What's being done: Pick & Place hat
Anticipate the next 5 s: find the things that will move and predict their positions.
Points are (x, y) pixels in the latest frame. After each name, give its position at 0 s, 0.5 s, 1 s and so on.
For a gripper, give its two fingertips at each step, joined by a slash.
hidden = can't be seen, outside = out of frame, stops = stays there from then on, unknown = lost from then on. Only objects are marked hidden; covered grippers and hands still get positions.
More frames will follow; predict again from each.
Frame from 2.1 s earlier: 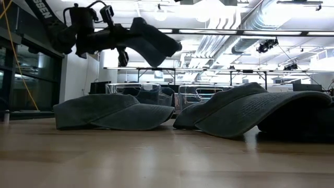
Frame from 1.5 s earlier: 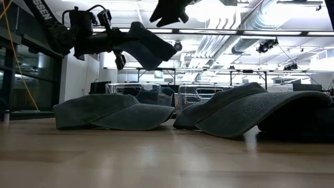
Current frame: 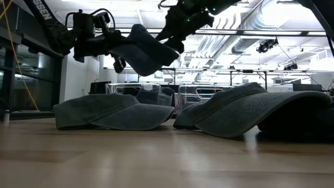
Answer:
dark blue baseball cap: (145, 50) (143, 52) (142, 54) (141, 57) (140, 62) (142, 67) (150, 74) (150, 80) (148, 86) (149, 91) (148, 92)
robot's left gripper: (136, 41)/(136, 41) (136, 43)/(136, 43) (136, 44)/(136, 44) (136, 48)/(133, 37) (130, 49)/(125, 30) (123, 44)/(118, 27) (123, 45)/(119, 27) (123, 45)/(119, 28) stops
robot's right gripper: (155, 39)/(157, 48) (154, 37)/(155, 44) (154, 40)/(154, 40) (155, 41)/(155, 42) (156, 43)/(156, 43) (162, 45)/(162, 46) (162, 40)/(162, 40) (150, 58)/(150, 58) (148, 63)/(148, 64) (147, 72)/(150, 74) (147, 56)/(153, 62)

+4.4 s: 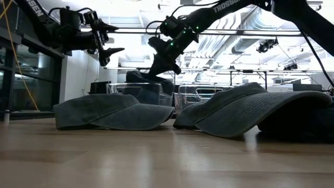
robot's left gripper: (123, 46)/(119, 29) (123, 47)/(118, 29) (122, 47)/(118, 29) (121, 44)/(116, 26) (116, 26)/(108, 7) (107, 11)/outside (102, 3)/outside (102, 6)/outside (108, 11)/outside (111, 13)/outside (112, 15)/outside
robot's right gripper: (149, 73)/(150, 74) (147, 59)/(152, 65) (153, 39)/(158, 46) (167, 15)/(170, 23) (176, 6)/(179, 16) (191, 5)/(196, 15) outside/(219, 11) (282, 30)/(286, 45) outside/(331, 74) outside/(332, 97) outside/(331, 119)

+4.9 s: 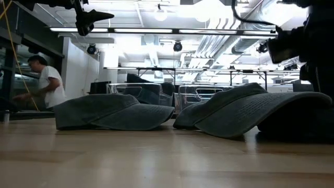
dark grey baseball cap: (303, 120) (303, 122) (303, 122) (302, 103) (293, 61) (266, 29) (229, 18) (190, 11) (167, 9) (163, 11) (161, 9)
grey-green sun visor: (250, 110) (253, 113) (253, 113) (251, 103) (233, 106) (221, 112) stops
robot's left gripper: (112, 15)/outside (112, 15)/outside (112, 16)/outside (112, 16)/outside (112, 16)/outside (112, 16)/outside (112, 17)/outside (116, 24)/outside (126, 36)/(127, 15) (129, 40)/(132, 19) (136, 27)/(137, 8)
robot's right gripper: outside/(330, 113) outside outside outside (302, 49)/(302, 49) (262, 21)/(262, 21) (221, 6)/(221, 6) (189, 4)/(189, 4) (169, 7)/(169, 7) (168, 8)/(168, 8) (166, 5)/(166, 5)

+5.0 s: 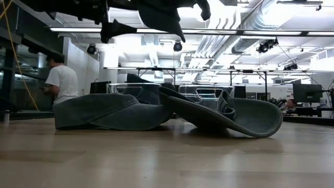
dark grey baseball cap: (161, 9) (157, 10) (156, 10) (155, 10) (155, 10) (152, 11) (151, 13) (148, 16) (146, 22) (144, 26) (142, 28)
robot's left gripper: (136, 27)/(137, 8) (146, 24)/(148, 5) (148, 17)/outside (156, 22)/(159, 3) (158, 18)/(160, 11) (159, 18)/(159, 18) (159, 19)/(159, 19) (158, 20)/(158, 20) (147, 19)/(147, 19) (138, 27)/(138, 27) (132, 22)/(132, 22)
robot's right gripper: (166, 5)/(166, 5) (163, 7)/(163, 7) (161, 6)/(161, 6) (159, 6)/(159, 6) (158, 7)/(158, 7) (159, 9)/(159, 9) (157, 7)/(160, 11) outside/(166, 5) outside outside/(170, 2) outside

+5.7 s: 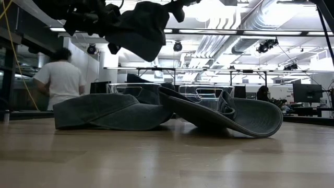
dark grey baseball cap: (139, 30) (140, 36) (141, 41) (142, 46) (142, 46) (142, 45) (142, 44) (142, 44) (142, 48) (142, 53) (156, 59)
robot's left gripper: (131, 29)/(131, 29) (135, 39)/(135, 39) (135, 41)/(135, 41) (134, 44)/(134, 44) (135, 44)/(135, 44) (135, 44)/(135, 44) (135, 45)/(135, 45) (135, 45)/(135, 45) (136, 49)/(135, 43) (128, 47)/(127, 33) (112, 33)/(111, 20)
robot's right gripper: outside/(159, 7) (158, 1)/(156, 12) (157, 13)/(156, 23) (164, 15)/(162, 26) (165, 9)/(162, 21) (162, 12)/(159, 24) (158, 10)/(156, 19) (157, 15)/(157, 17) (157, 17)/(157, 19) (155, 23)/(154, 24) (152, 26)/(152, 27)

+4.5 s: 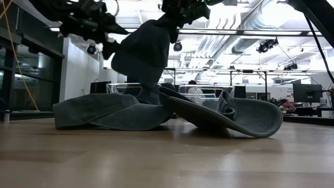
dark grey baseball cap: (142, 53) (156, 59) (144, 69) (146, 77) (147, 84) stops
robot's left gripper: (128, 47)/(127, 33) (112, 33)/(111, 20) (109, 35)/(108, 21) (108, 36)/(107, 21) (108, 35)/(107, 21) (107, 37)/(106, 22) (106, 39)/(105, 24) stops
robot's right gripper: (155, 23)/(154, 24) (152, 26)/(152, 27) (144, 43)/(144, 44) (143, 52)/(143, 53) (146, 69)/(146, 70) (145, 76)/(147, 77) (142, 70)/(147, 73) (143, 63)/(146, 67) (144, 64)/(144, 65) (146, 48)/(152, 54) (144, 52)/(144, 52)

